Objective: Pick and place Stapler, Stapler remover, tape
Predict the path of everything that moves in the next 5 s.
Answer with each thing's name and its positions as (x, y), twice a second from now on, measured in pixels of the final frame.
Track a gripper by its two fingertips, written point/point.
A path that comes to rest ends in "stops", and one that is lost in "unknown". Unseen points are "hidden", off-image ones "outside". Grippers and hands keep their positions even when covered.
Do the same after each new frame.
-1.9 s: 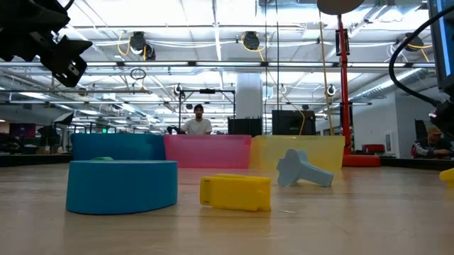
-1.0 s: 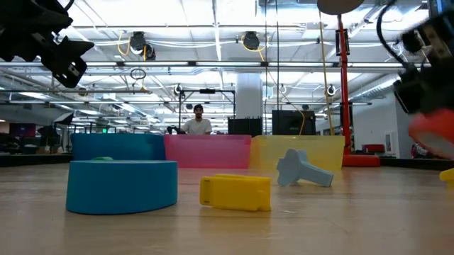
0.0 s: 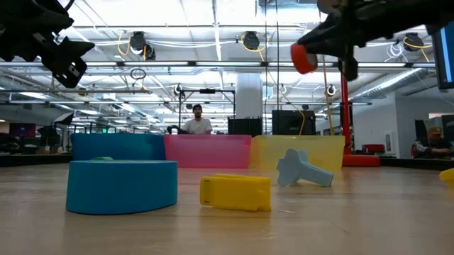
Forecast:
red tape roll: (304, 58) (283, 88) (275, 116) (282, 134) (284, 136) (286, 138) (287, 140) hidden hidden hidden hidden
robot's left gripper: (93, 46)/(74, 24) (93, 46)/(74, 23) (93, 46)/(74, 23) (95, 48)/(78, 25) (96, 48)/(79, 26) (96, 48)/(79, 26) (95, 52)/(79, 30) stops
robot's right gripper: (296, 48)/(297, 51) (273, 88)/(275, 89) (267, 117)/(268, 117) (277, 134)/(278, 133) (279, 136)/(281, 136) (280, 137)/(282, 136) (286, 140)/(288, 139) (291, 142)/(293, 141) (299, 149)/(302, 149) (289, 147)/(294, 146) (286, 144)/(294, 143)

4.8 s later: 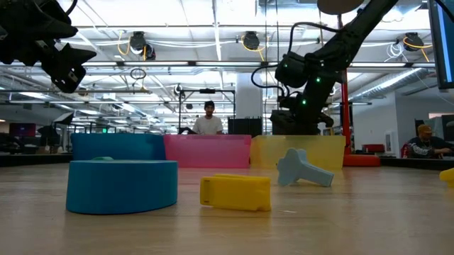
robot's right gripper: (288, 146)/(295, 146) (279, 133)/(285, 134) (306, 101)/(307, 107) outside outside outside outside outside outside outside outside

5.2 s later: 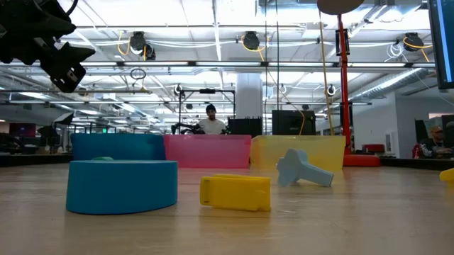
orange tape roll: hidden hidden hidden hidden hidden hidden hidden (273, 83) (281, 121) (290, 136) hidden
robot's left gripper: (93, 52)/(76, 30) (93, 52)/(76, 30) (93, 54)/(76, 32) (93, 54)/(76, 32) (93, 54)/(76, 31) (93, 51)/(77, 28) (94, 52)/(78, 28) (94, 52)/(79, 28) (102, 43)/(89, 19) (106, 43)/(95, 20) (107, 44)/(96, 22)
robot's right gripper: outside outside outside outside outside outside (294, 41)/(295, 43) (276, 85)/(277, 85) (284, 119)/(285, 119) (294, 131)/(296, 130) (302, 140)/(304, 139)

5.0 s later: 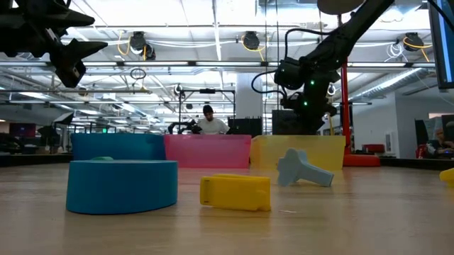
robot's left gripper: (107, 44)/(96, 22) (107, 44)/(96, 22) (107, 44)/(96, 22) (107, 43)/(97, 21) (113, 48)/(107, 28) (115, 30)/(107, 8) (130, 2)/outside outside (114, 28)/outside (123, 47)/(123, 6) (121, 97)/(120, 64)
robot's right gripper: (302, 140)/(304, 139) (296, 142)/(302, 140) (296, 142)/(302, 139) (279, 117)/(284, 117) (297, 83)/(299, 87) (314, 67)/(314, 74) (322, 72)/(322, 79) (332, 49)/(331, 56) (336, 47)/(334, 53) (336, 49)/(334, 54) (336, 55)/(334, 61)

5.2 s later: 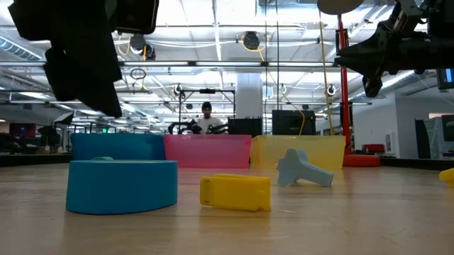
blue tape roll: (122, 186) (122, 186) (122, 186) (122, 186) (122, 187) (122, 187) (117, 185) (111, 184) (111, 175) (115, 163) (148, 114)
robot's left gripper: (121, 115)/(121, 86) (135, 121)/(127, 102) (150, 114)/(143, 93) (153, 111)/(149, 88) (143, 145)/(138, 127) (129, 177)/(121, 165) (136, 178)/(133, 166) (130, 177)/(127, 164) (129, 179)/(128, 174) (128, 177)/(128, 175) (149, 126)/(149, 122)
robot's right gripper: (336, 55)/(334, 61) (336, 56)/(334, 62) (336, 57)/(334, 63) (336, 58)/(334, 63) (336, 63)/(335, 68) (336, 63)/(335, 68) (336, 63)/(335, 68) (335, 64)/(334, 69) (334, 66)/(333, 71) (334, 66)/(333, 71) (334, 61)/(333, 66)

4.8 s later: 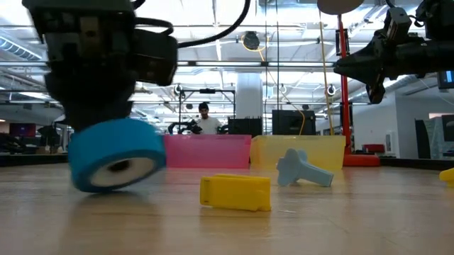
blue tape roll: (117, 155) (195, 52) (258, 8) (255, 13) (252, 19) (250, 21) (250, 20) (250, 20) (250, 20) (250, 21) (251, 28)
robot's left gripper: (125, 169)/(126, 167) (198, 75)/(199, 70) (255, 28)/(257, 23) (254, 30)/(255, 26) (250, 37)/(251, 33) (250, 36)/(251, 32) (251, 34)/(252, 30) (251, 34)/(252, 31) (251, 35)/(252, 31) (250, 43)/(252, 29) (240, 61)/(247, 23)
robot's right gripper: (334, 66)/(333, 71) (335, 44)/(333, 50) (319, 24)/(316, 29) (280, 19)/(280, 23) (266, 17)/(268, 25) (255, 16)/(258, 23) (252, 16)/(255, 22) (252, 16)/(253, 20) (252, 19)/(253, 21) (252, 20)/(253, 22) (253, 26)/(253, 27)

